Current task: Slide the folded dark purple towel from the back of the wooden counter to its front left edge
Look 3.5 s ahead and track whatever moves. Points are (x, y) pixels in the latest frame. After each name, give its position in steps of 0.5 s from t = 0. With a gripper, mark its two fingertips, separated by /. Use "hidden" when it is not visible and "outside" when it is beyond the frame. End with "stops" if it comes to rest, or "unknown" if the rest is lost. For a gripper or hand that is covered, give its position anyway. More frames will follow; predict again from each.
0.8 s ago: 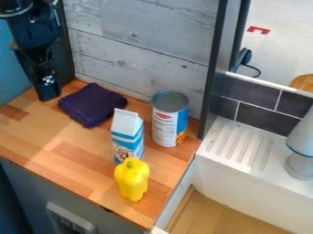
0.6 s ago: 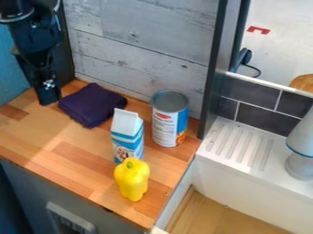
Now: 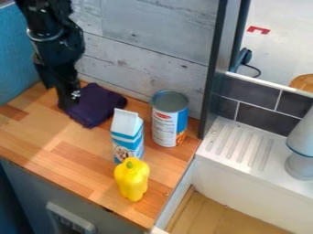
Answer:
folded dark purple towel: (92, 105) (92, 105) (92, 105) (92, 105) (84, 110) (71, 119) (52, 136) (42, 148)
black robot gripper: (68, 108)/(49, 88) (92, 106)/(73, 91) (108, 97)/(87, 85) (108, 98)/(86, 87) (97, 109)/(75, 99) (83, 122)/(60, 112) (65, 139)/(41, 129) (55, 152)/(30, 141)

